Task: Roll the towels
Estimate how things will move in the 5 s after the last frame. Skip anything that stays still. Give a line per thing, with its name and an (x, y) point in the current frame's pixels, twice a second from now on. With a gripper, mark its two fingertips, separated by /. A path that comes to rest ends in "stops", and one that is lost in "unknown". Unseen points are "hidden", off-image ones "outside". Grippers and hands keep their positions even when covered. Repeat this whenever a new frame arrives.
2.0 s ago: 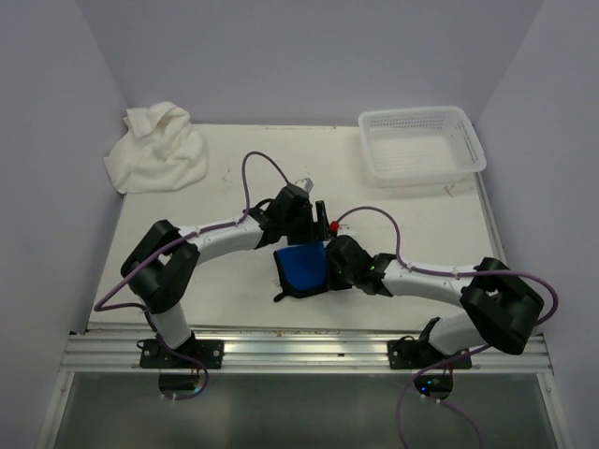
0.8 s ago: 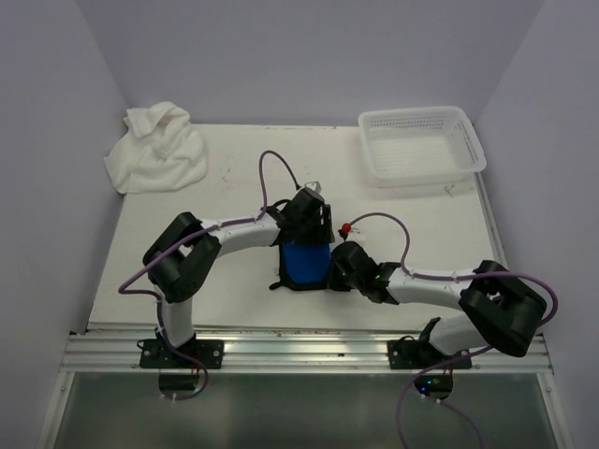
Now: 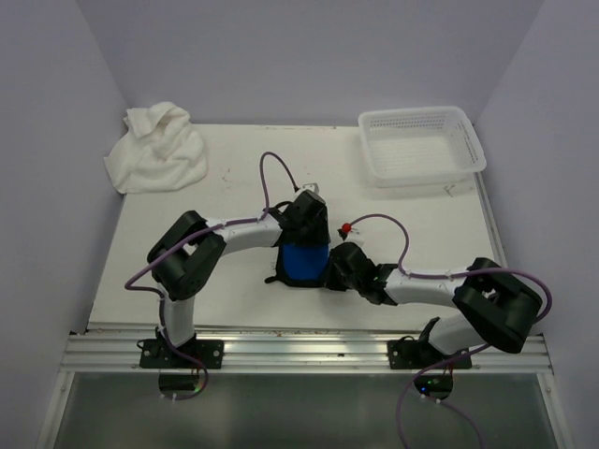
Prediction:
robot's left gripper: (312, 242)/(329, 240) (317, 242)/(321, 242) (317, 243)/(317, 243) (312, 243)/(312, 243) (312, 244)/(312, 244) (312, 244)/(313, 243) (305, 240)/(323, 236) (307, 242)/(326, 238) (306, 242)/(323, 238) (304, 239)/(320, 236) (309, 236)/(318, 234)
robot's right gripper: (319, 278)/(321, 278) (324, 280)/(325, 280) (335, 278)/(341, 277) (334, 284)/(349, 281) (324, 280)/(338, 278) (332, 278)/(333, 278) (337, 275)/(338, 275) (337, 274)/(338, 273) (337, 275)/(338, 274) (334, 278)/(335, 278) (325, 281)/(325, 281)

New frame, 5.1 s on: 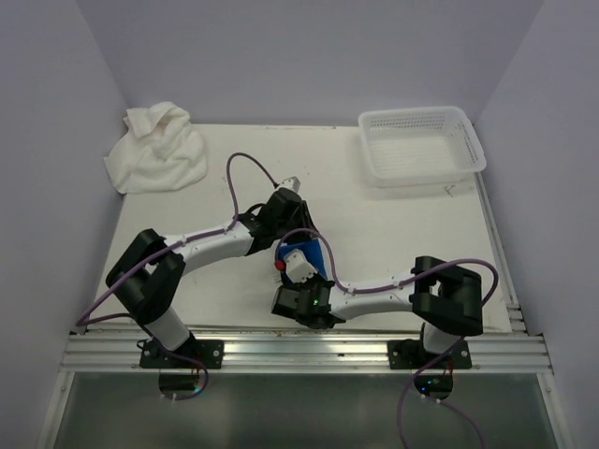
blue towel with black trim: (302, 268) (301, 269) (298, 271) (296, 274) (296, 277) (295, 278) (294, 279) (294, 279) (292, 279) (289, 279) (286, 278)
robot's left gripper: (309, 236)/(318, 234) (318, 239)/(321, 238) (316, 246)/(317, 245) (313, 251)/(314, 251) (308, 255)/(309, 254) (308, 254)/(309, 254) (308, 254)/(308, 254) (307, 254)/(308, 253) (306, 254)/(306, 254) stops
robot's right gripper: (324, 281)/(325, 281) (322, 284)/(322, 283) (318, 286)/(318, 285) (317, 287)/(318, 286) (317, 291)/(319, 287) (315, 302)/(322, 293) (317, 296)/(324, 291) (326, 271)/(332, 271) (320, 282)/(329, 283) (313, 282)/(324, 284) (305, 289)/(316, 290)

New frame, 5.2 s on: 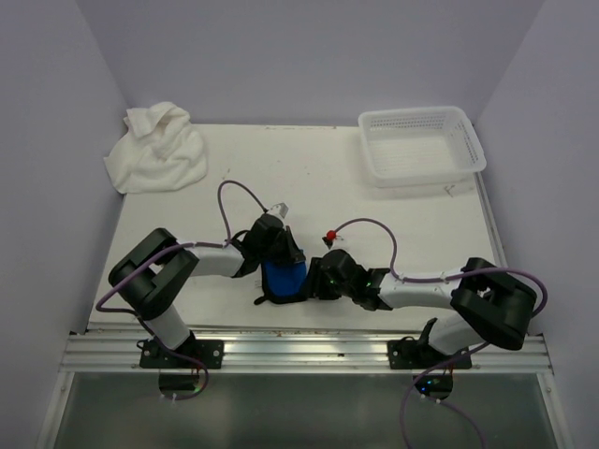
blue towel with black trim: (285, 278) (285, 280) (288, 281) (296, 283) (298, 284) (298, 284) (297, 282) (295, 281) stops
robot's left gripper: (303, 257)/(304, 257) (302, 257)/(303, 257) (301, 250)/(303, 249) (299, 240)/(305, 239) (299, 250)/(311, 247) (294, 254)/(309, 251) (294, 254)/(310, 250) (295, 254)/(306, 252) (295, 256)/(299, 255) (294, 260)/(294, 260) (291, 263)/(291, 263)
robot's right gripper: (300, 290)/(311, 290) (302, 291)/(302, 291) (311, 286)/(311, 286) (318, 290)/(318, 289) (322, 288)/(322, 288) (322, 286)/(323, 286) (319, 288)/(319, 288) (317, 290)/(317, 290) (314, 291)/(314, 291) (306, 295)/(306, 295) (304, 301)/(305, 298)

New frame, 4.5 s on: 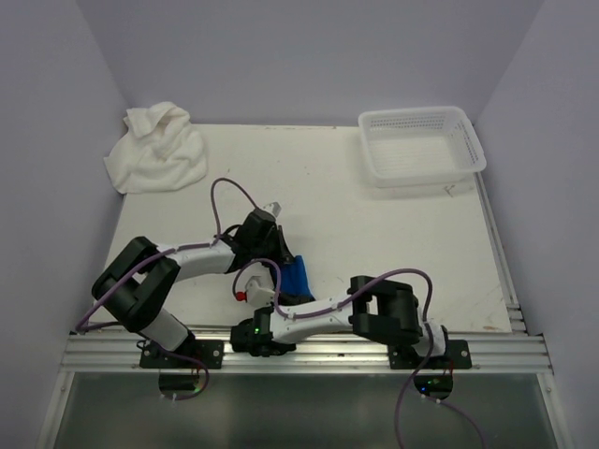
robot's left gripper: (293, 260)/(293, 260) (291, 263)/(291, 263) (289, 263)/(289, 263) (287, 262)/(287, 262) (287, 262)/(287, 262) (287, 262)/(287, 262) (285, 263)/(287, 262) (276, 262)/(288, 259) (276, 257)/(289, 254) (280, 256)/(291, 253) (284, 253)/(294, 250)
robot's right gripper: (305, 296)/(305, 296) (304, 301)/(305, 298) (302, 308)/(306, 301) (302, 307)/(309, 300) (307, 297)/(326, 290) (299, 300)/(317, 295) (311, 296)/(311, 296) (313, 294)/(314, 294) (311, 294)/(312, 294) (306, 299)/(307, 299) (303, 302)/(304, 302)

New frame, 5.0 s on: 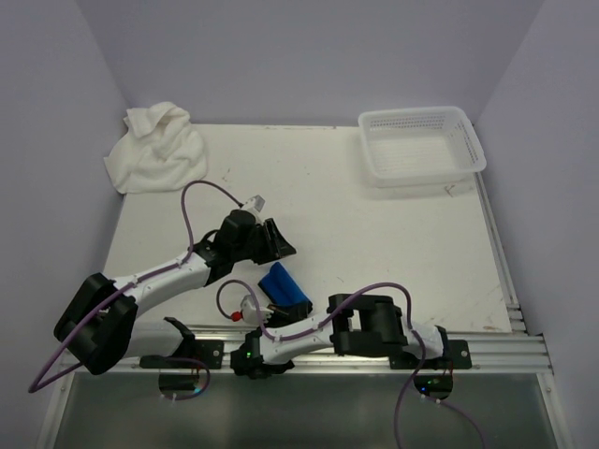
blue towel with black trim: (285, 289) (283, 292) (283, 294) (282, 295) stops
robot's left gripper: (284, 254)/(294, 251) (288, 256)/(297, 254) (282, 277)/(288, 276) (282, 277)/(288, 276) (283, 275)/(288, 274) (283, 275)/(287, 274) (282, 275)/(286, 274) (280, 276)/(284, 275) (278, 277)/(281, 276) (276, 275)/(286, 274) (267, 270)/(280, 267)
robot's right gripper: (303, 302)/(304, 302) (300, 307)/(300, 306) (299, 309)/(299, 308) (298, 310)/(299, 309) (301, 318)/(305, 309) (309, 334)/(317, 321) (302, 304)/(314, 296) (297, 304)/(312, 301) (290, 311)/(304, 308) (293, 308)/(296, 307) (297, 313)/(300, 311)

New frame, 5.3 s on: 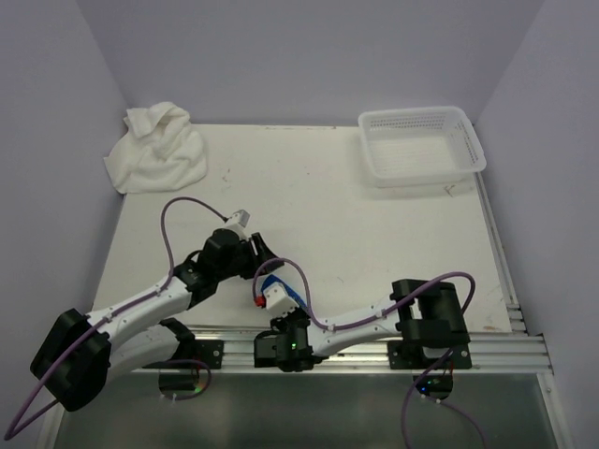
blue towel with black trim: (285, 297) (285, 294) (285, 295) (285, 296) (283, 297) (282, 298) (281, 299) (279, 300) (277, 301) stops
robot's left gripper: (270, 265)/(282, 262) (277, 260)/(289, 257) (286, 257)/(298, 255) (287, 272)/(298, 270) (277, 281)/(288, 279) (280, 277)/(291, 275) (283, 273)/(294, 271) (278, 274)/(287, 272) (274, 275)/(283, 273) stops
robot's right gripper: (301, 312)/(304, 310) (301, 308)/(304, 306) (304, 306)/(307, 304) (300, 308)/(302, 306) (295, 310)/(297, 308) (292, 314)/(294, 312) (293, 325)/(303, 314) (291, 311)/(307, 298) (276, 310)/(293, 297) (267, 307)/(283, 292) (274, 309)/(284, 299)

